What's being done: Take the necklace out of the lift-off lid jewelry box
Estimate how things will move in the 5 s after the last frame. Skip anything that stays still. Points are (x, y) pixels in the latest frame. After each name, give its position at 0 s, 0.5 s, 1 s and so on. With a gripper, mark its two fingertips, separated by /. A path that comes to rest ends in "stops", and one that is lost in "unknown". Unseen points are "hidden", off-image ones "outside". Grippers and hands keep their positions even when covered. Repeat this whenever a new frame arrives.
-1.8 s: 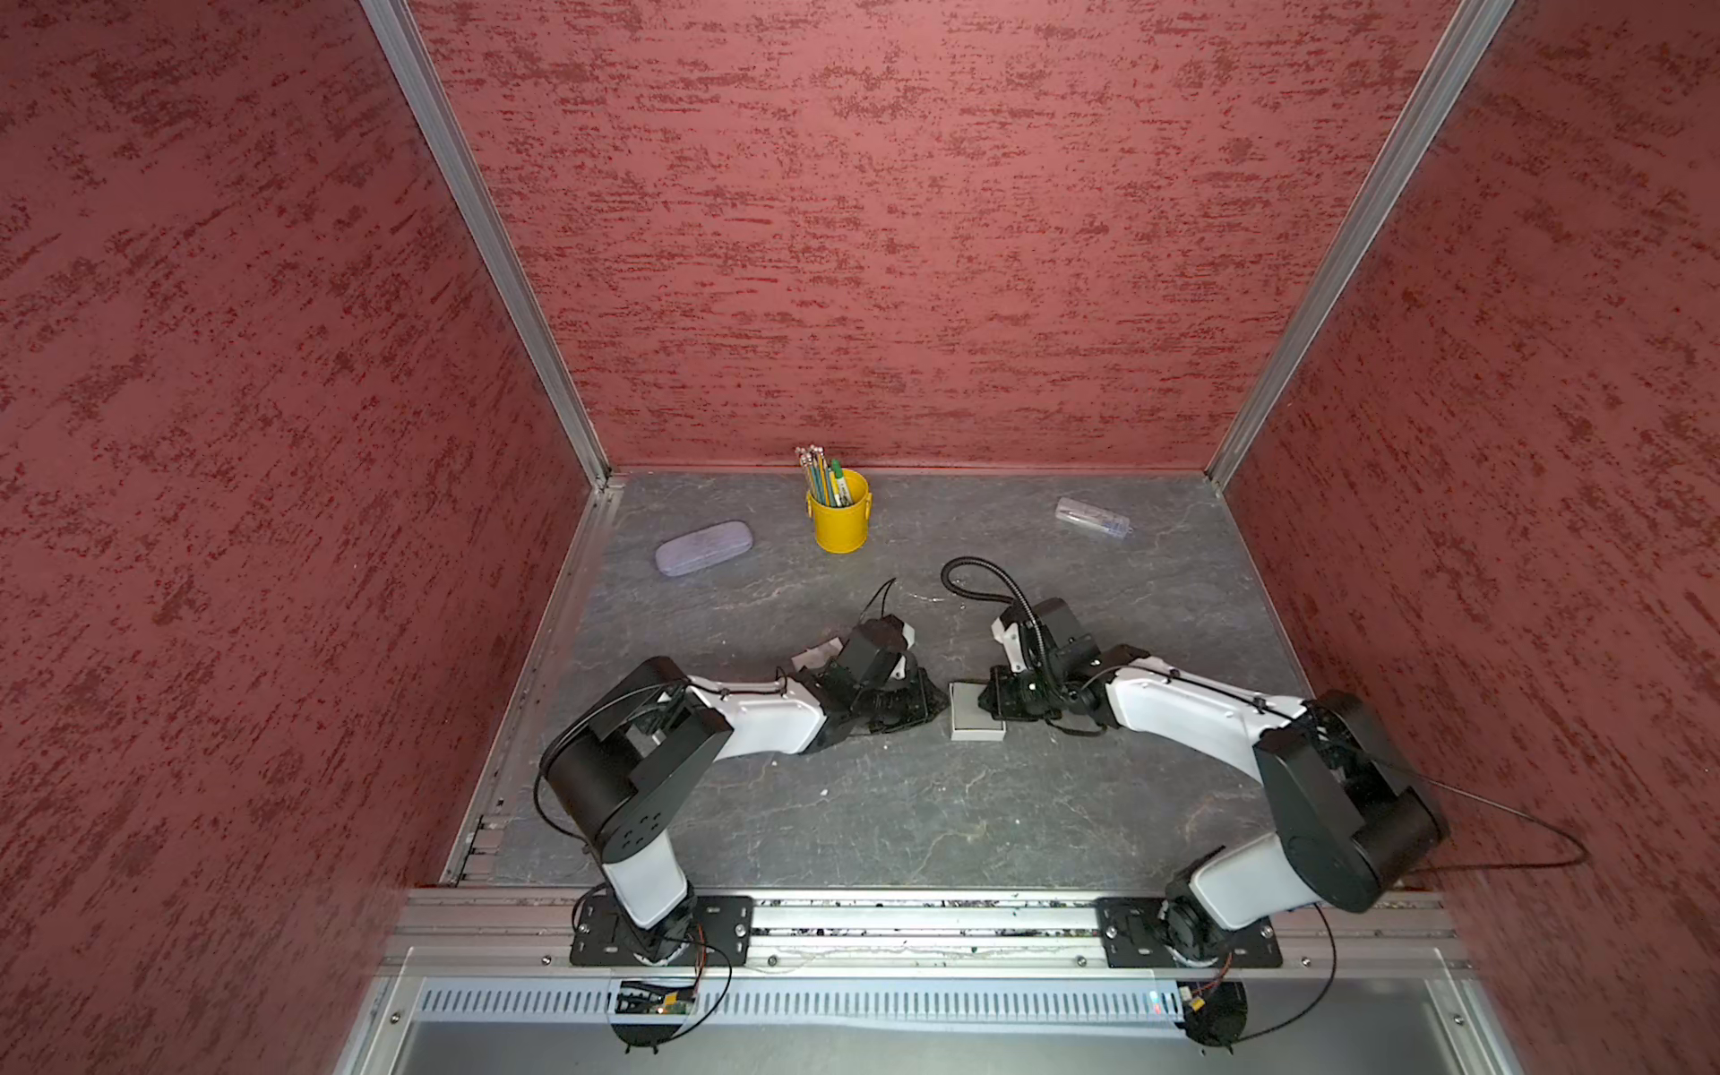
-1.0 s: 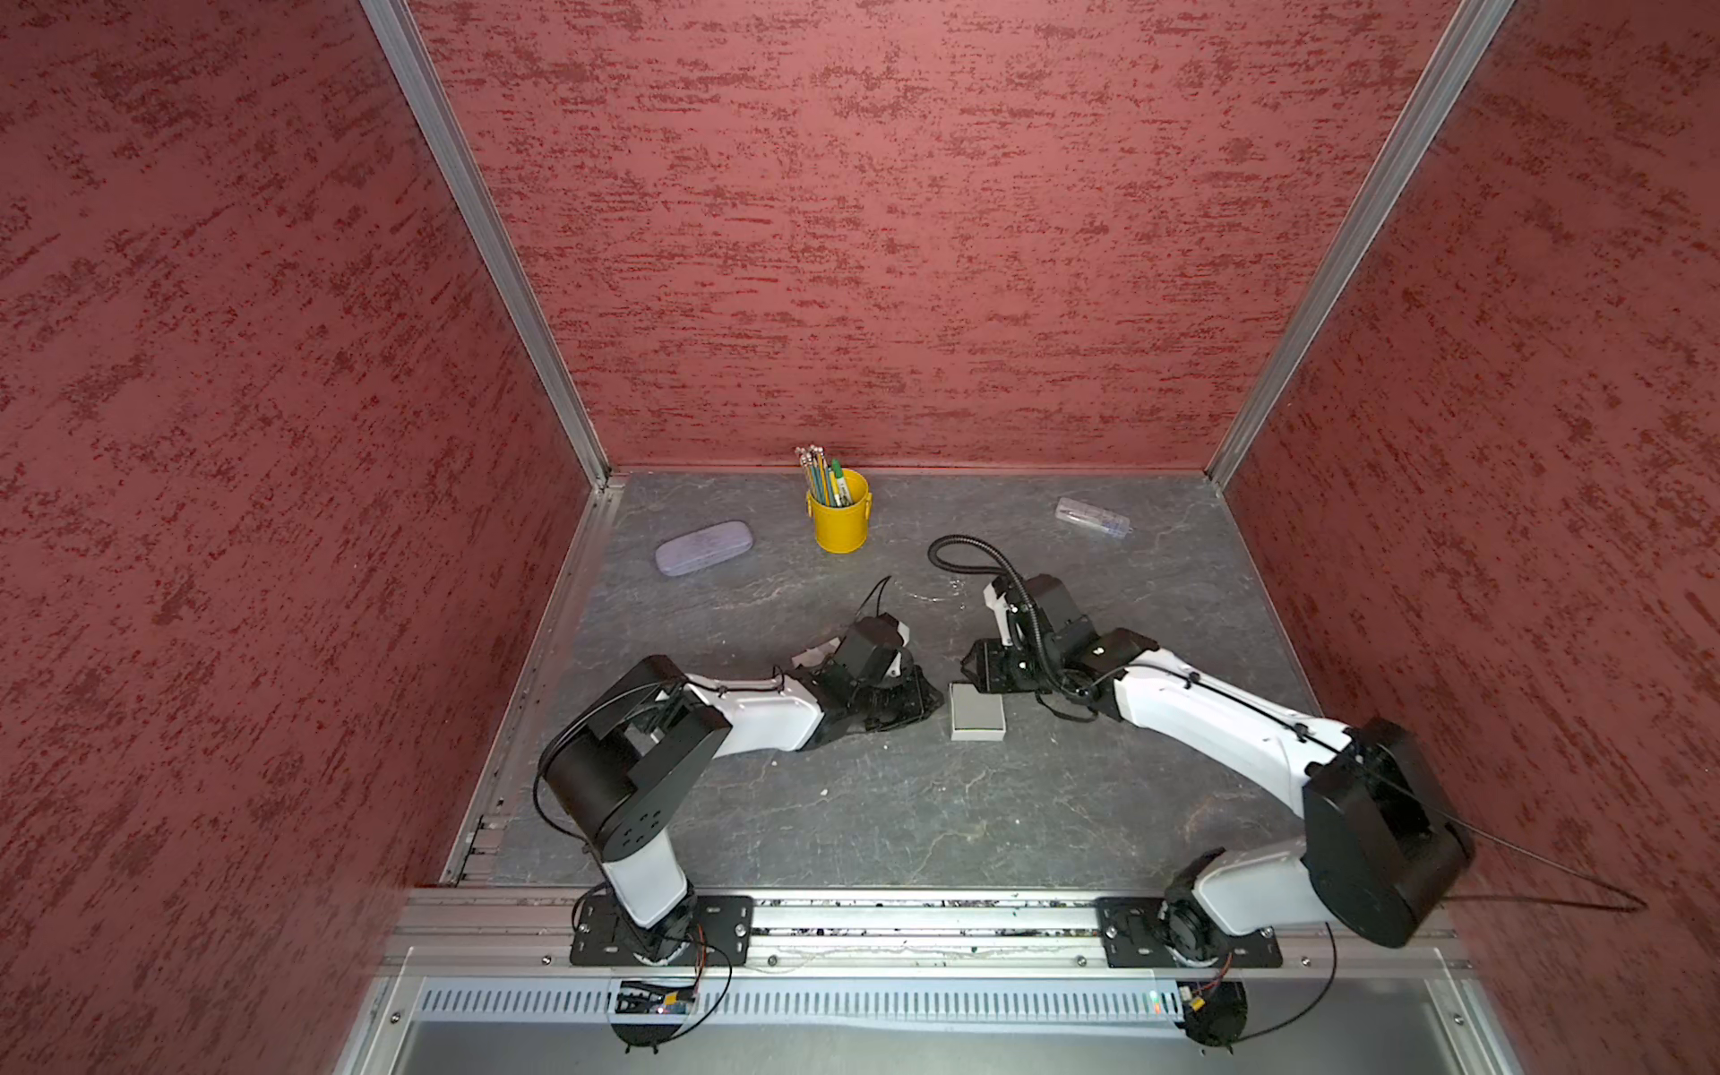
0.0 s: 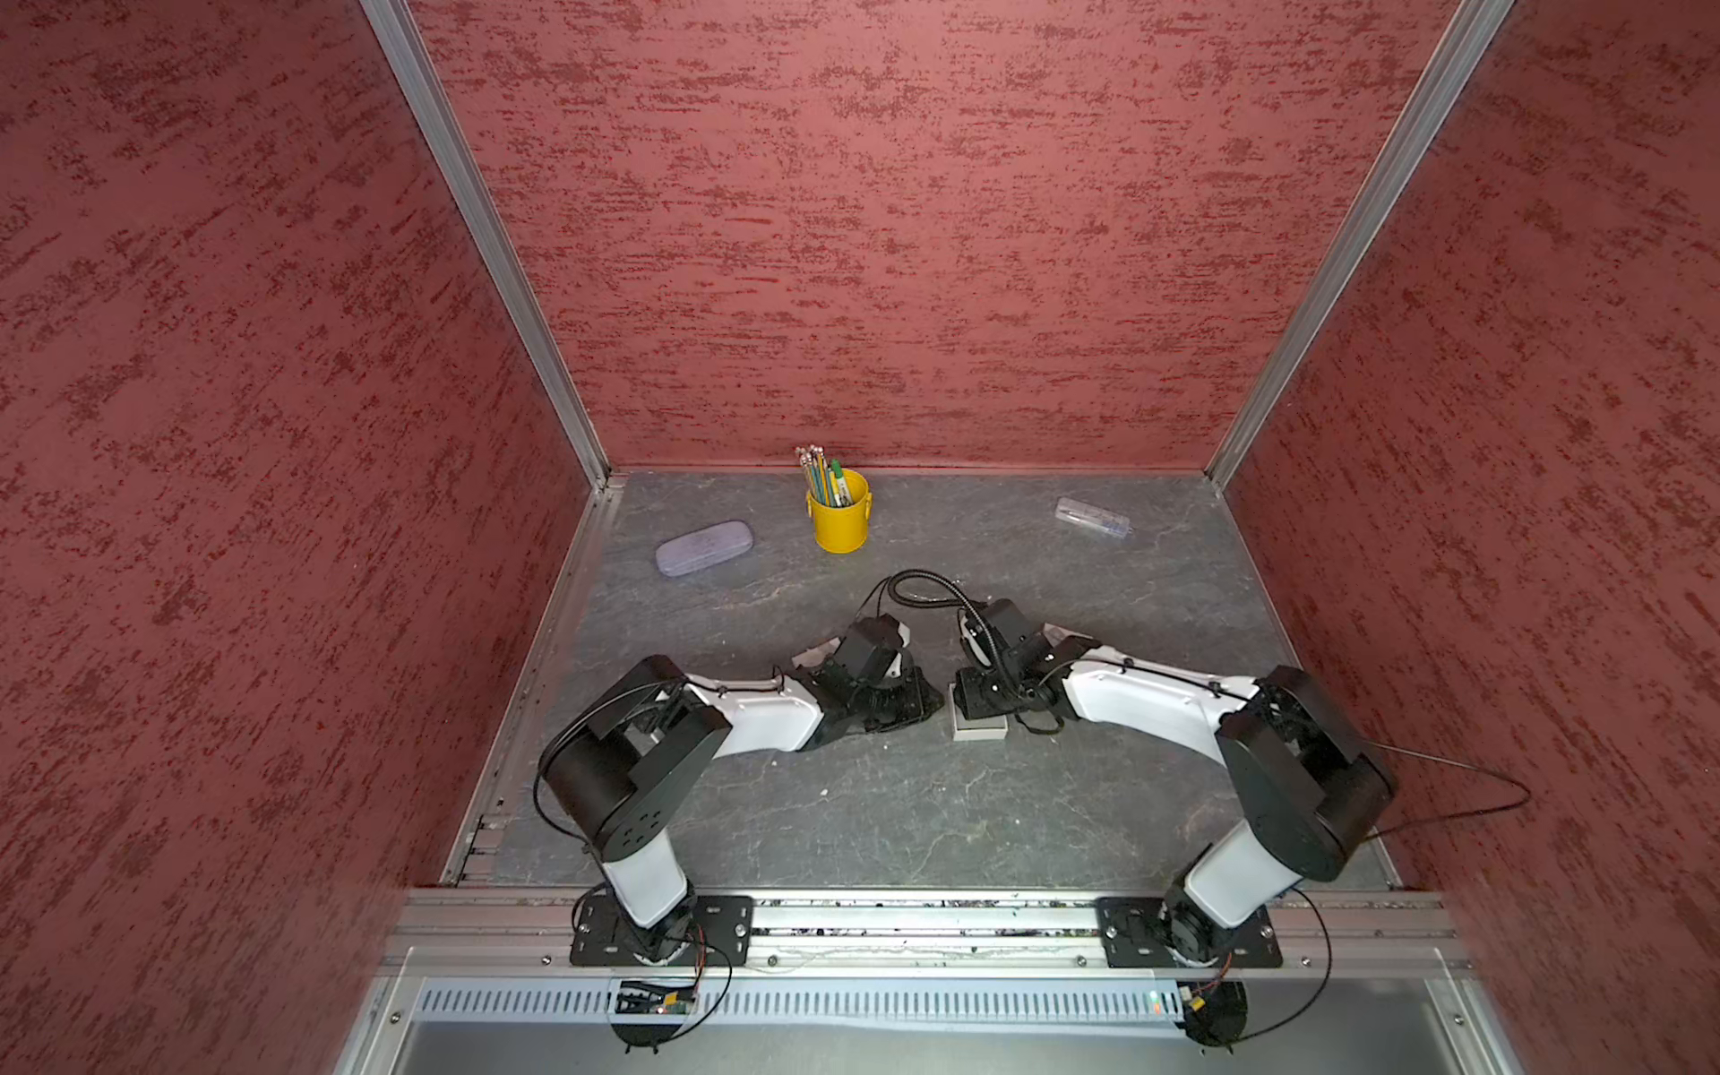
white box lid with bow: (1064, 653) (1064, 653) (1064, 653) (1064, 653) (1062, 653) (1050, 653) (1019, 671) (999, 687) stops
robot's left gripper: (934, 704)/(942, 701) (926, 704)/(942, 700) (972, 655)/(1001, 659) (985, 662)/(1014, 667) (978, 666)/(1007, 671) (943, 676)/(971, 677) (903, 715)/(923, 710) (926, 715)/(940, 710) (934, 713)/(947, 708) (943, 716)/(954, 711) (948, 716)/(959, 711)
robot's right gripper: (956, 698)/(982, 694) (978, 623)/(1031, 618) (1038, 633)/(1096, 645) (1036, 640)/(1092, 657) (1038, 646)/(1084, 659) (1035, 640)/(1076, 650) (985, 686)/(1024, 685) (981, 693)/(1021, 694) stops

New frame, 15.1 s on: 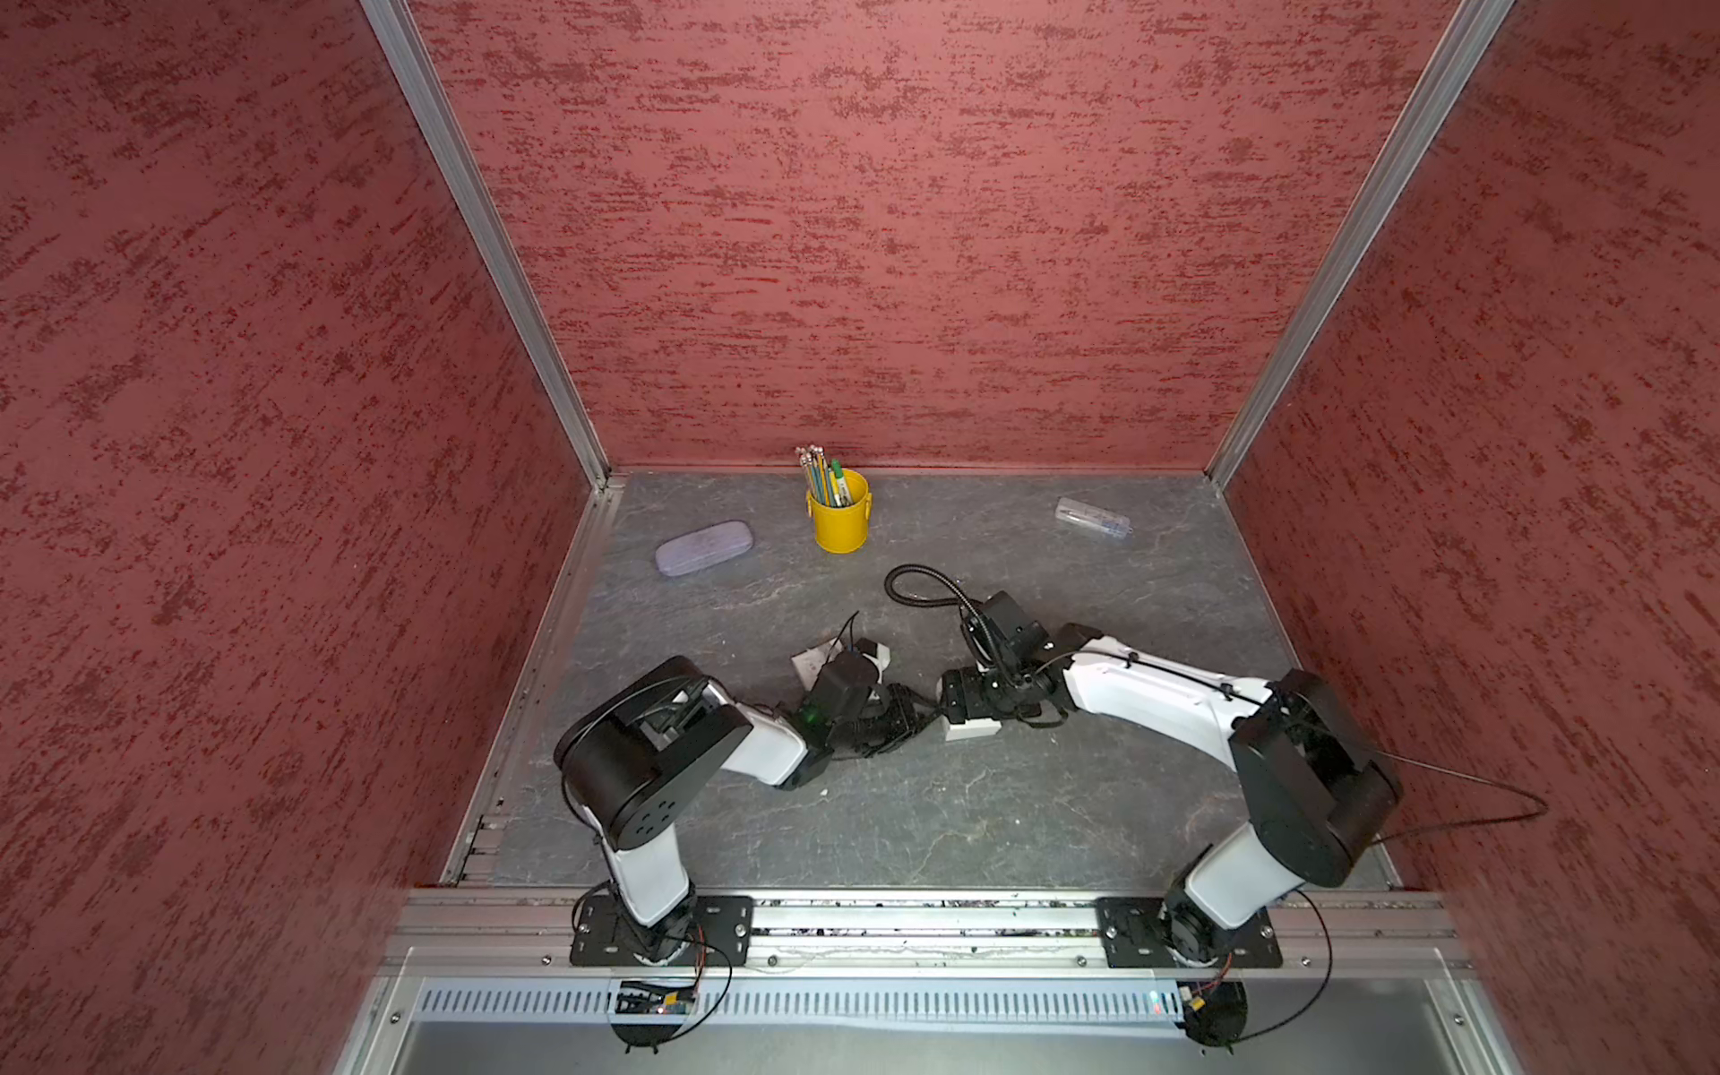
robot's right gripper: (942, 708)/(993, 704) (953, 680)/(1001, 680) (948, 683)/(993, 687) (945, 683)/(983, 686) (940, 684)/(970, 684) (930, 686)/(954, 684) (972, 677)/(1011, 681) (972, 716)/(1006, 726) (968, 701)/(995, 706) (970, 684)/(1014, 685) (977, 686)/(1018, 685)

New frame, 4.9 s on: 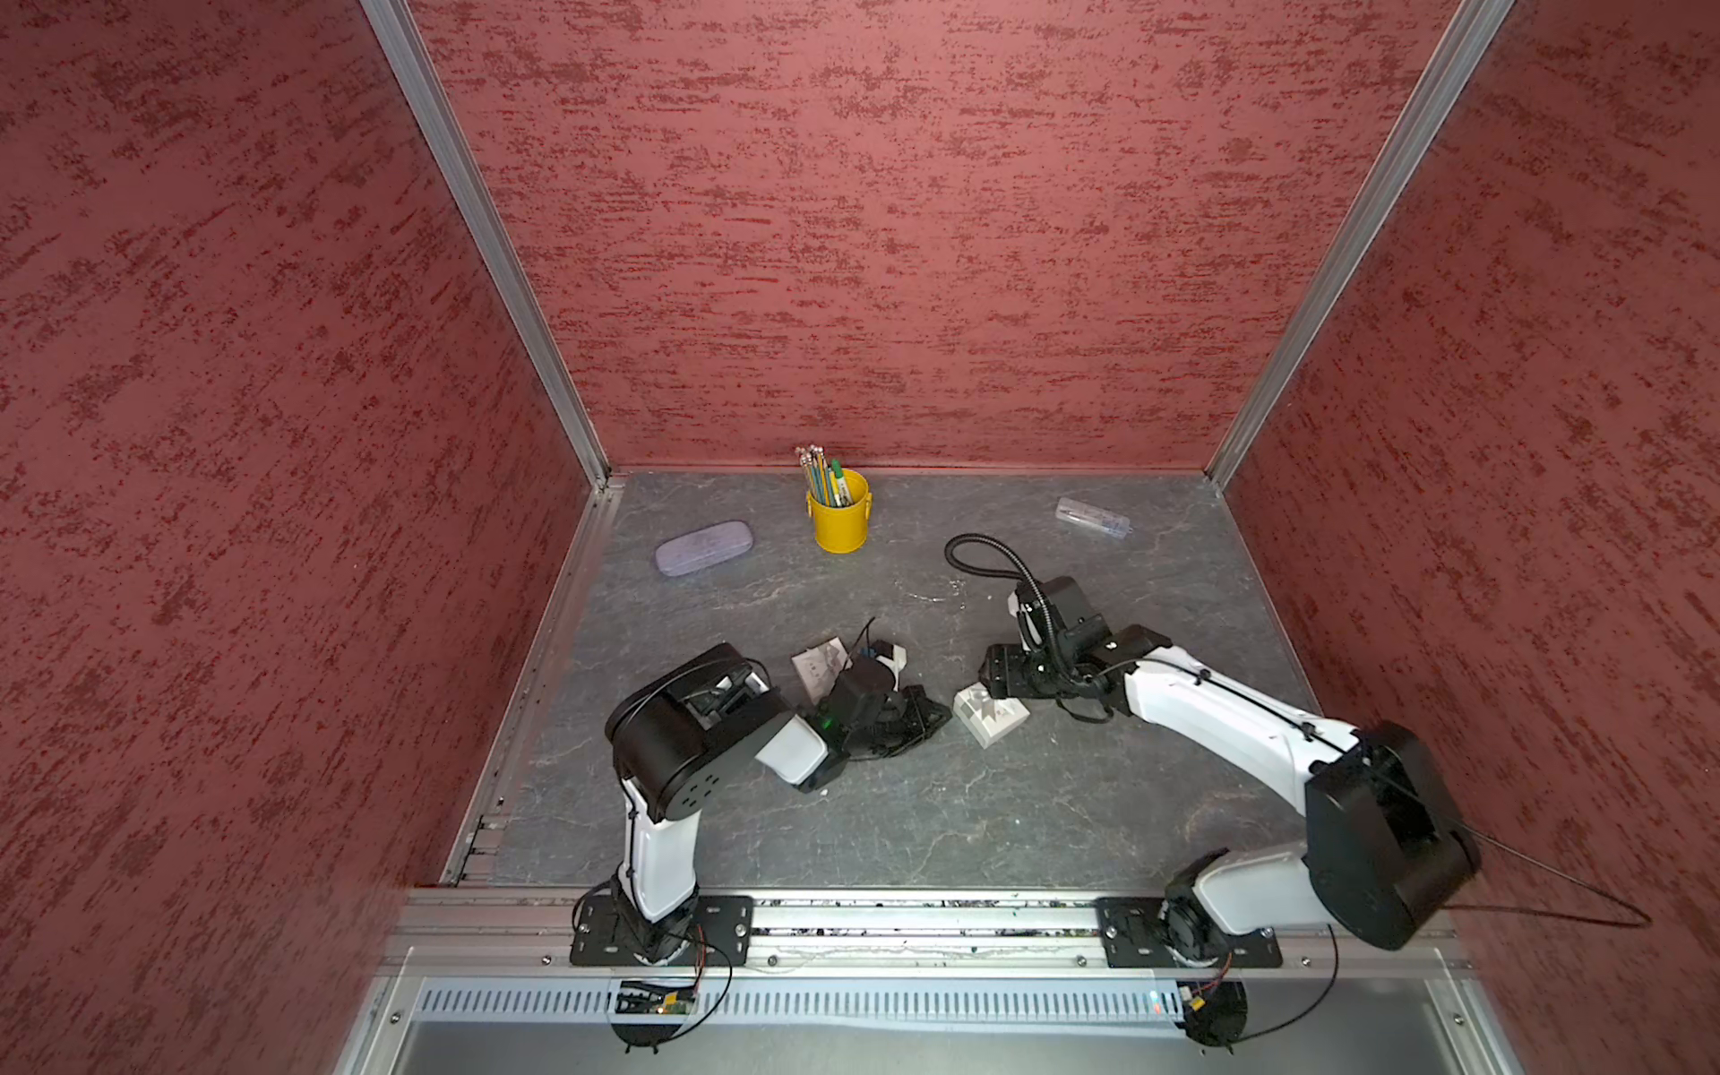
white box base with gray insert: (989, 718) (991, 716) (992, 715) (1000, 704) (1028, 668) (1051, 640) stops
white box lid with bow: (989, 712) (991, 710) (992, 709) (1000, 697) (1028, 660) (1051, 632) hidden (1051, 632) stops
white jewelry box base: (828, 675) (828, 675) (828, 675) (828, 675) (828, 675) (828, 675) (828, 675) (828, 675) (865, 701) (890, 716) (895, 715)
white box lid with bow: (825, 666) (825, 666) (825, 666) (825, 666) (825, 666) (825, 666) (825, 666) (825, 666) (864, 693) (890, 708) (895, 707)
robot's left gripper: (949, 715)/(950, 714) (960, 705)/(961, 704) (944, 706)/(954, 700) (971, 716)/(983, 710) (1017, 654)/(1027, 650) (990, 618)/(1010, 612) (804, 633)/(830, 617) (780, 642)/(798, 628) (829, 679)/(847, 667) (865, 708)/(887, 696) (803, 719)/(828, 704)
robot's right gripper: (980, 676)/(1024, 676) (974, 698)/(1008, 695) (977, 688)/(1019, 687) (1002, 714)/(1025, 716) (1046, 650)/(1066, 655) (1063, 594)/(1100, 605) (944, 622)/(984, 622) (856, 686)/(888, 689) (843, 710)/(875, 716) (893, 705)/(935, 707) (880, 684)/(934, 683)

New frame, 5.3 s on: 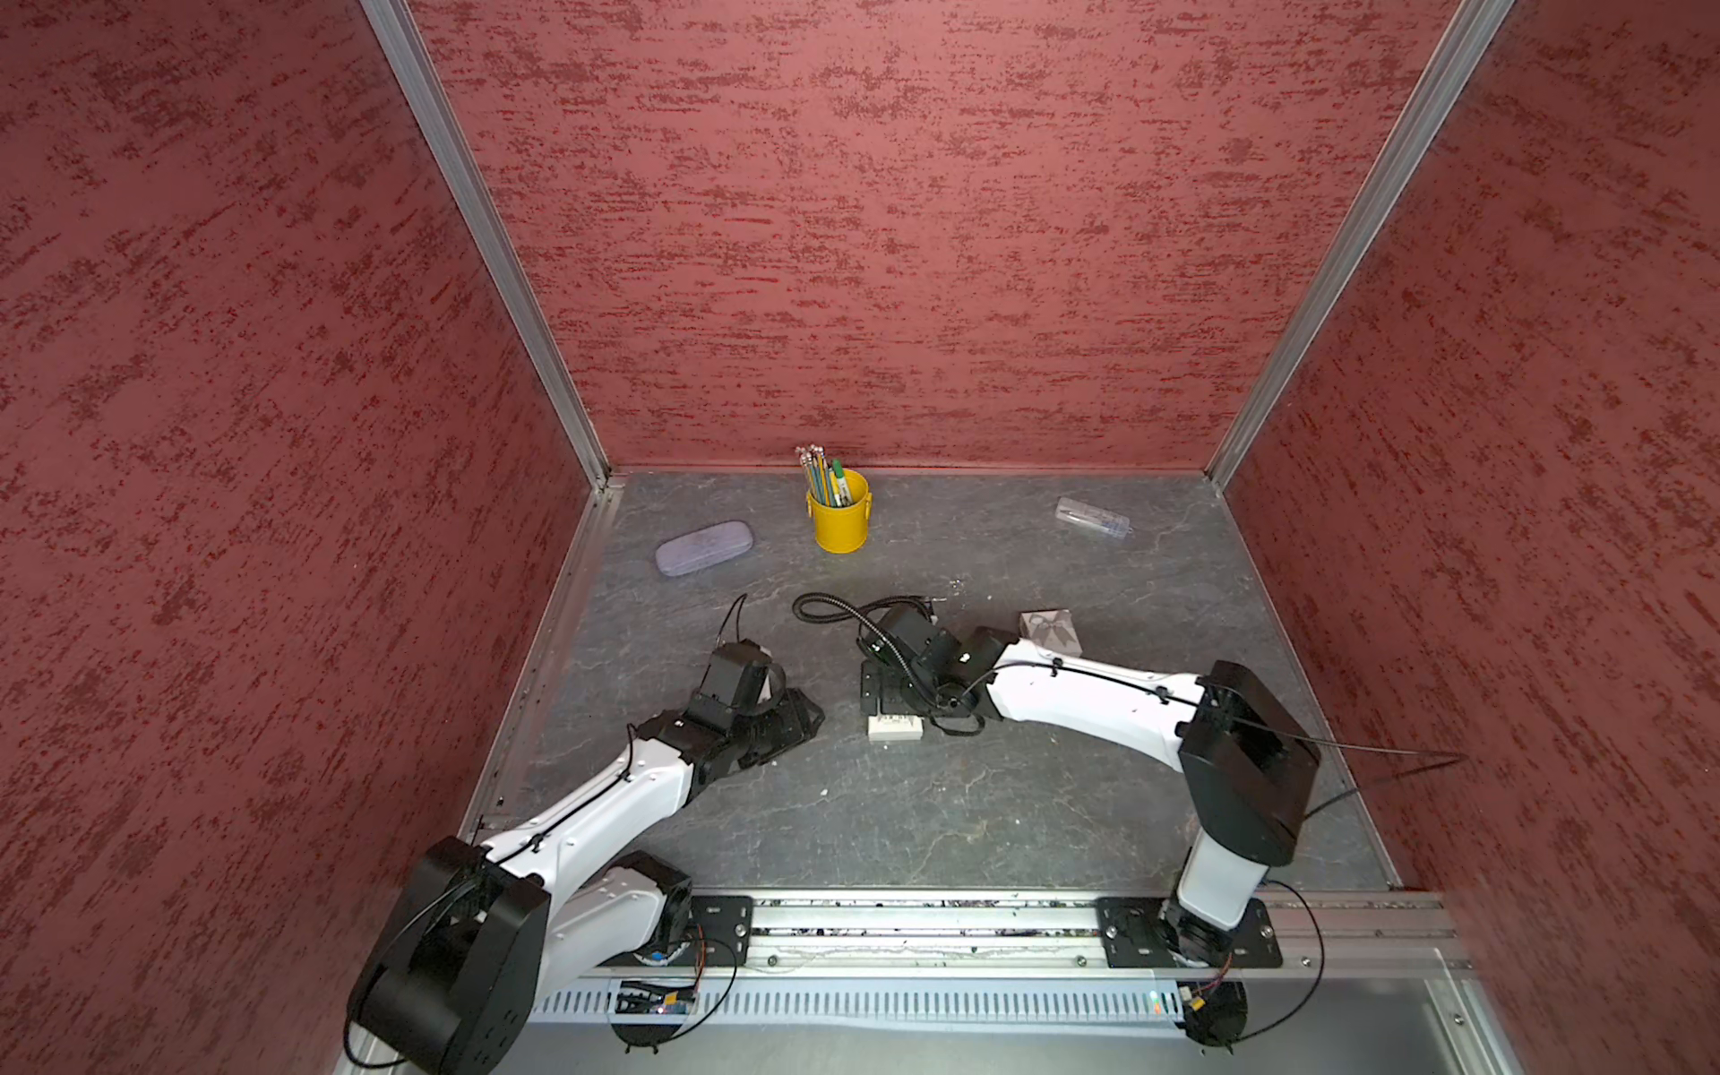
white jewelry box base: (895, 715) (892, 712) (905, 699) (922, 672) (935, 656) (934, 655) (930, 653) (931, 655) (933, 661) stops
white box lid with bow: (895, 707) (892, 704) (907, 691) (928, 666) (943, 650) (944, 648) (941, 645) (941, 643) (957, 633) (1004, 679) (1048, 744)
robot's left gripper: (795, 730)/(822, 716) (788, 735)/(815, 721) (796, 734)/(824, 724) (835, 680)/(877, 709) (894, 657)/(933, 719) (912, 628)/(948, 689) (918, 637)/(944, 685) (914, 636)/(938, 682) (909, 646)/(933, 691) (901, 662)/(925, 705) (898, 662)/(923, 705)
robot's right gripper: (867, 691)/(931, 693) (859, 715)/(920, 712) (878, 717)/(927, 709) (911, 663)/(960, 656) (935, 657)/(981, 642) (930, 659)/(974, 644) (928, 657)/(972, 643) (926, 654)/(972, 641) (933, 646)/(979, 635) (1004, 664)/(1053, 662) (1026, 706)/(1085, 706)

